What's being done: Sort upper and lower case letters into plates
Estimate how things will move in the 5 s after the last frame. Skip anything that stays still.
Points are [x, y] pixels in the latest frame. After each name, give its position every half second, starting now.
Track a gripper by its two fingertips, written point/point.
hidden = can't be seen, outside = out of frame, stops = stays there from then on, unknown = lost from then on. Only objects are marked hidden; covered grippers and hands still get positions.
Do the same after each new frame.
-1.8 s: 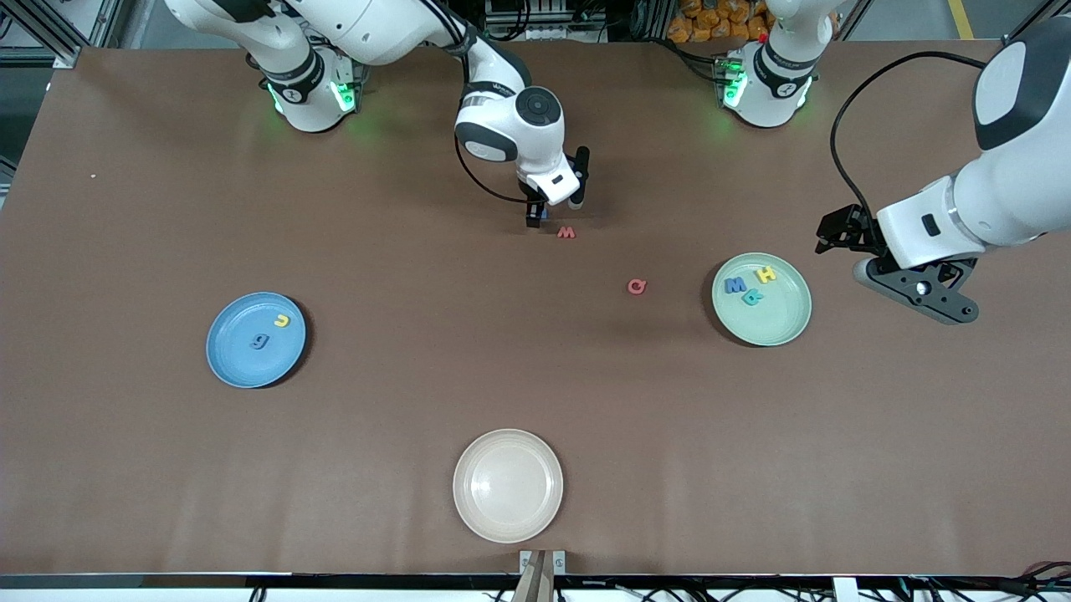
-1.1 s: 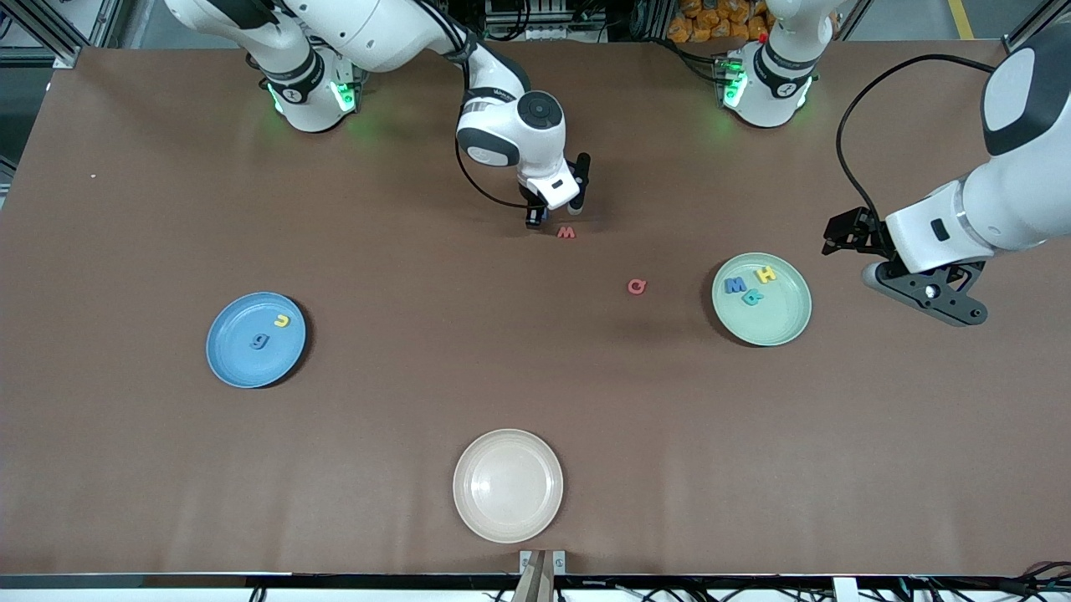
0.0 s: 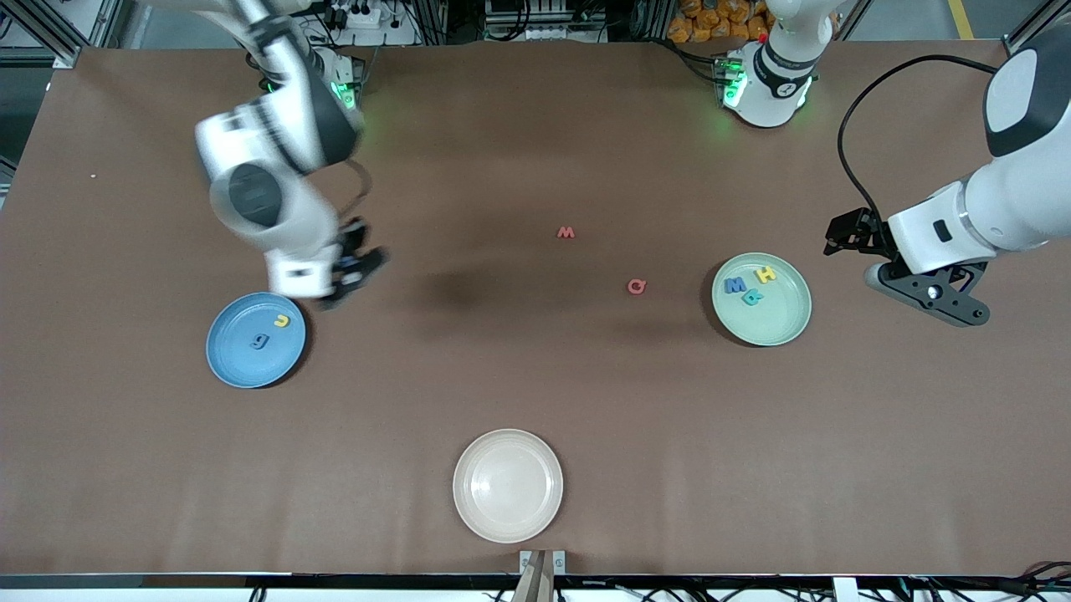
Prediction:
robot's right gripper: [343, 266]/[354, 256] [254, 278]/[266, 272] [243, 311]/[255, 305] [244, 334]/[256, 328] [244, 348]/[257, 342] [228, 360]/[266, 342] [186, 365]/[236, 343] [144, 343]/[202, 321] [126, 315]/[187, 294] [200, 294]/[260, 275] [324, 265]/[381, 244]

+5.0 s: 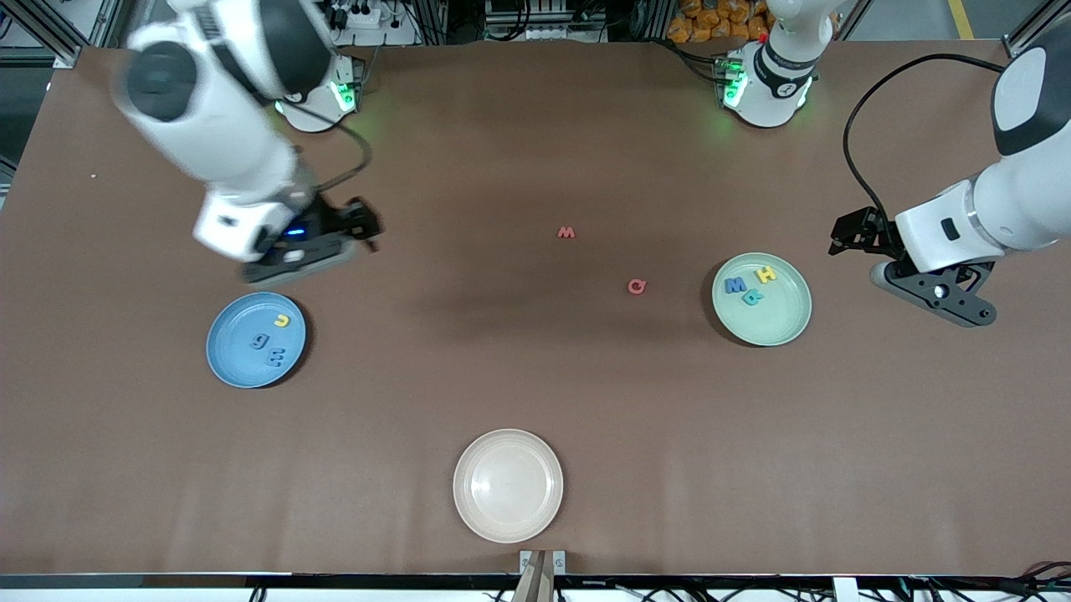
robot's left gripper: [834, 251]/[891, 278] [834, 251]/[891, 278] [834, 251]/[891, 278] [835, 250]/[892, 276] [842, 276]/[897, 298] [799, 295]/[852, 310] [764, 296]/[815, 302] [715, 297]/[763, 298] [687, 296]/[732, 293] [652, 289]/[695, 282] [633, 288]/[674, 277]
robot's right gripper: [314, 267]/[371, 247] [466, 240]/[506, 209] [527, 234]/[550, 196] [562, 233]/[572, 196] [565, 235]/[569, 202] [562, 237]/[565, 209] [566, 239]/[568, 212] [566, 239]/[567, 220] [563, 245]/[564, 235] [468, 253]/[476, 242] [306, 286]/[319, 279]

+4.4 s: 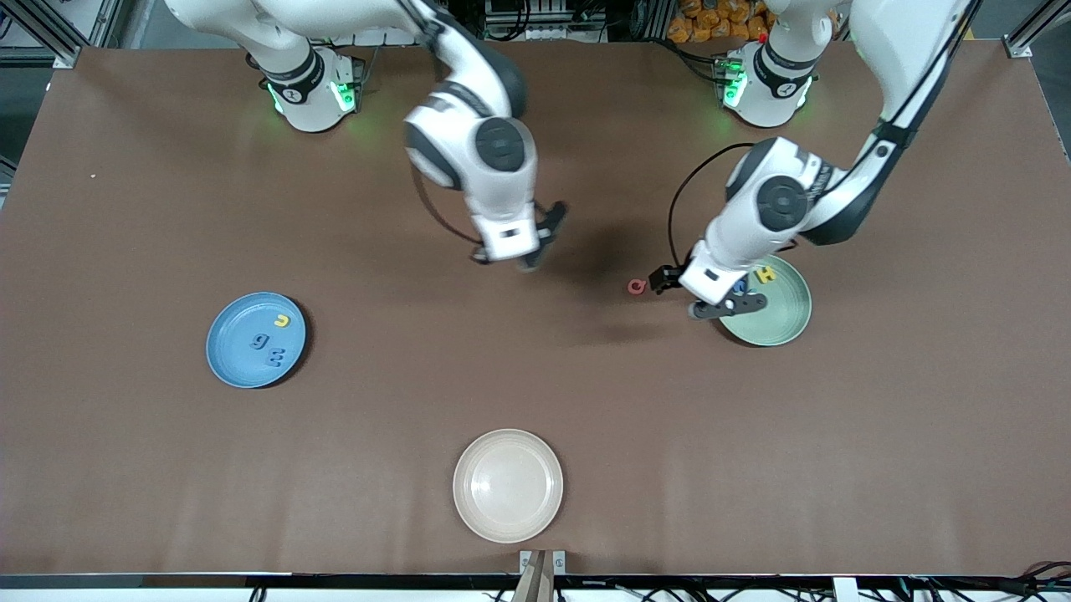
robot's left gripper: [660, 291]/[703, 285] [635, 286]/[677, 276] [623, 289]/[662, 277] [622, 291]/[661, 278] [626, 295]/[655, 285] [627, 298]/[654, 288] [624, 297]/[653, 285] [624, 295]/[651, 284] [625, 295]/[647, 285] stops
robot's right gripper: [495, 253]/[502, 242] [331, 282]/[343, 274] [257, 292]/[270, 287] [231, 309]/[244, 306] [223, 318]/[254, 311] [196, 318]/[248, 304] [159, 295]/[221, 283] [126, 278]/[193, 267] [108, 270]/[177, 261] [99, 268]/[170, 259] [61, 248]/[135, 243]

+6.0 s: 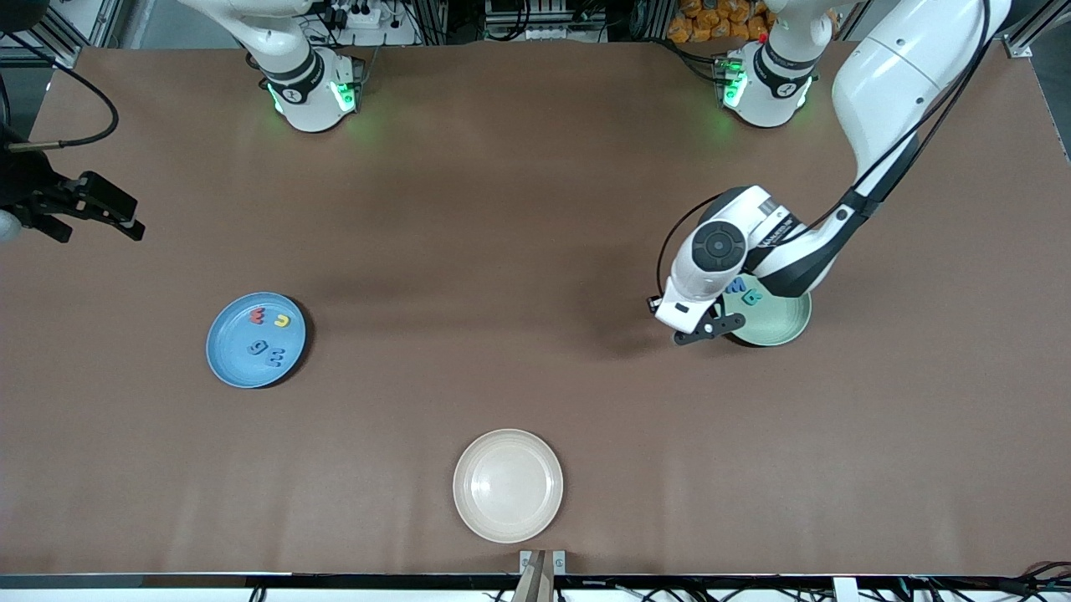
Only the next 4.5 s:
robot's left gripper: [667, 311]/[686, 305] [714, 314]/[735, 311] [732, 307]/[755, 305] [721, 308]/[765, 304] [745, 320]/[795, 322] [780, 332]/[838, 342] [833, 332]/[895, 340] [898, 291]/[963, 291] [908, 267]/[974, 267] [902, 266]/[969, 267]
robot's right gripper: [73, 237]/[140, 235] [76, 228]/[140, 229] [73, 225]/[137, 226] [72, 224]/[138, 224] [69, 220]/[135, 220] [76, 214]/[143, 213] [78, 214]/[145, 213] [84, 215]/[151, 212] stops

